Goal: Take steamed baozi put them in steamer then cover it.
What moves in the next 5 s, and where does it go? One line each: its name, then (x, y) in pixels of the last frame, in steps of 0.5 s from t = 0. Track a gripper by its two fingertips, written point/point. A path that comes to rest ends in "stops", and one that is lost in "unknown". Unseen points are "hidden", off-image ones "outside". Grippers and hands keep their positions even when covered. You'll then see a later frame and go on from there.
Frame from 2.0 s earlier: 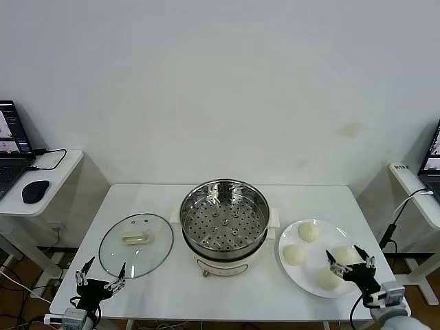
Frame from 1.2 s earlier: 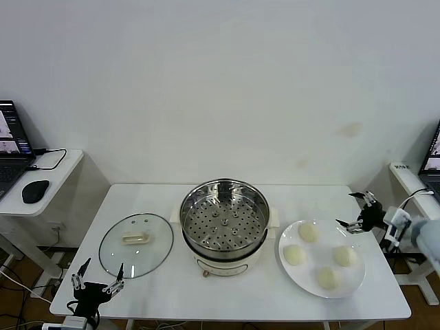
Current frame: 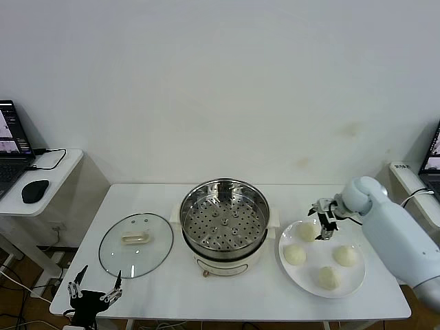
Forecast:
white baozi: (309, 232) (309, 232) (309, 232) (309, 232) (310, 222) (288, 194) (261, 182) (240, 185) (223, 190) (220, 199) (221, 201)
robot's left gripper: (88, 265)/(120, 270) (89, 269)/(121, 274) (89, 271)/(122, 276) (91, 271)/(123, 276) (92, 269)/(124, 274) (85, 267)/(118, 271) (80, 269)/(114, 272) (81, 272)/(115, 276) (84, 275)/(117, 279) stops
robot's right gripper: (308, 218)/(314, 241) (307, 220)/(313, 242) (307, 222)/(313, 244) (309, 224)/(314, 243) (311, 209)/(315, 228) (273, 174)/(280, 192) (227, 170)/(243, 184) (216, 182)/(237, 189) (212, 193)/(232, 197) (213, 200)/(233, 204) (210, 199)/(234, 204)

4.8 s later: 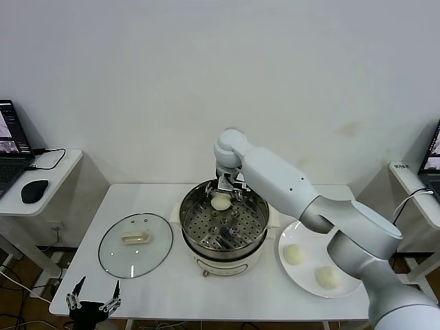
white baozi: (294, 254) (294, 254) (294, 254) (294, 254) (294, 254) (294, 254) (294, 254) (294, 254) (294, 254) (294, 254) (304, 239)
robot's left gripper: (85, 276)/(118, 280) (86, 277)/(119, 281) (89, 272)/(122, 277) (93, 272)/(125, 277) (93, 275)/(126, 280) (93, 277)/(126, 282) (94, 280)/(126, 285) (94, 280)/(126, 285) (95, 281)/(127, 285) (95, 281)/(127, 286) (97, 274)/(129, 279)
robot's right gripper: (211, 200)/(232, 204) (210, 192)/(234, 200) (237, 168)/(254, 189) (298, 186)/(306, 212) (307, 218)/(313, 243) (302, 238)/(308, 263) (298, 243)/(303, 267) (295, 245)/(300, 269) (294, 244)/(298, 268) (296, 245)/(299, 262) (311, 222)/(313, 240)

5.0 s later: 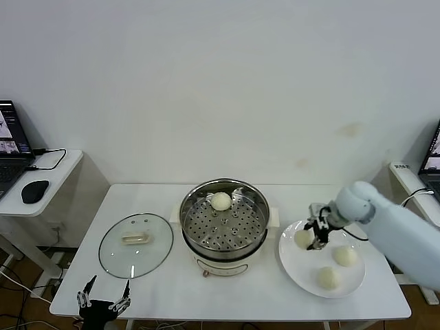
white baozi: (304, 239) (287, 204) (252, 194) (213, 203) (204, 214) (203, 217) stops
robot's left gripper: (97, 274)/(129, 279) (95, 267)/(127, 272) (91, 265)/(125, 270) (90, 264)/(124, 268) (93, 265)/(126, 268) (95, 265)/(127, 268) (97, 263)/(130, 267) (104, 264)/(136, 269) (106, 272)/(138, 276) (106, 275)/(138, 280) (107, 276)/(138, 281)
robot's right gripper: (311, 222)/(313, 240) (288, 185)/(290, 204) (236, 188)/(239, 205) (212, 201)/(215, 218) (204, 210)/(207, 227) (203, 207)/(206, 229) (219, 190)/(223, 213) (280, 198)/(288, 224) (317, 237)/(329, 263) (326, 254)/(338, 280) (327, 262)/(337, 288)

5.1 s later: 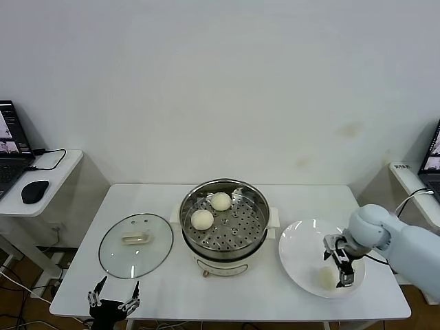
white baozi: (329, 278) (329, 278) (329, 278) (330, 275) (328, 258) (298, 209) (247, 186) (221, 199) (222, 224) (221, 235) (221, 236)
robot's left gripper: (107, 276)/(138, 281) (108, 277)/(139, 282) (109, 277)/(140, 282) (111, 276)/(142, 281) (115, 273)/(145, 278) (106, 268)/(138, 273) (98, 268)/(130, 271) (97, 268)/(129, 271) (98, 267)/(131, 270) (100, 267)/(132, 270) (102, 267)/(134, 269)
robot's right gripper: (327, 263)/(337, 290) (328, 266)/(337, 293) (327, 266)/(336, 292) (330, 268)/(335, 288) (329, 245)/(334, 264) (289, 187)/(295, 204) (227, 175)/(241, 190) (212, 205)/(232, 212) (214, 225)/(234, 228) (212, 236)/(233, 237) (207, 230)/(235, 235)

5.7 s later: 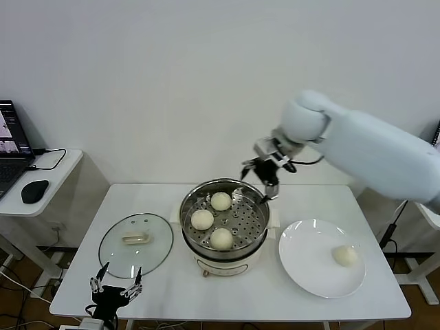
white baozi: (345, 256) (345, 256) (345, 256) (345, 256) (345, 256) (343, 253) (331, 238) (319, 223) (300, 208) (250, 190) (240, 205)
robot's left gripper: (109, 262)/(141, 267) (113, 264)/(144, 269) (114, 269)/(145, 275) (114, 273)/(144, 278) (114, 274)/(144, 279) (114, 273)/(143, 278) (114, 272)/(143, 277) (112, 269)/(142, 273) (107, 264)/(137, 269) (97, 262)/(129, 266) (97, 261)/(129, 264)
robot's right gripper: (255, 180)/(268, 205) (316, 203)/(322, 229) (343, 231)/(346, 256) (347, 241)/(352, 266) (344, 244)/(350, 268) (343, 244)/(348, 268) (347, 248)/(350, 263) (342, 232)/(344, 247) (294, 195)/(295, 210) (250, 186)/(252, 200) (243, 200)/(246, 214)

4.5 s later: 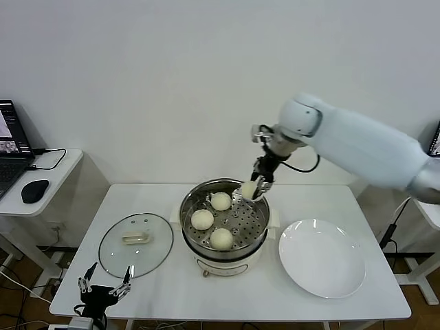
white baozi: (250, 190) (240, 205) (244, 211) (245, 216) stops
robot's left gripper: (97, 262)/(129, 266) (97, 261)/(129, 264) (101, 260)/(133, 263) (101, 260)/(133, 264) (101, 260)/(132, 263) (98, 253)/(130, 254) (96, 241)/(128, 246) (114, 233)/(131, 250) (126, 228)/(135, 244) (128, 223)/(133, 240) (125, 218)/(129, 235)
robot's right gripper: (250, 186)/(252, 200) (243, 200)/(246, 214) (248, 205)/(251, 219) (246, 208)/(250, 225) (247, 188)/(250, 211) (260, 132)/(248, 157) (316, 154)/(290, 165) (359, 197)/(330, 199) (375, 218)/(344, 217) (381, 225)/(351, 223) (380, 230)/(349, 228)

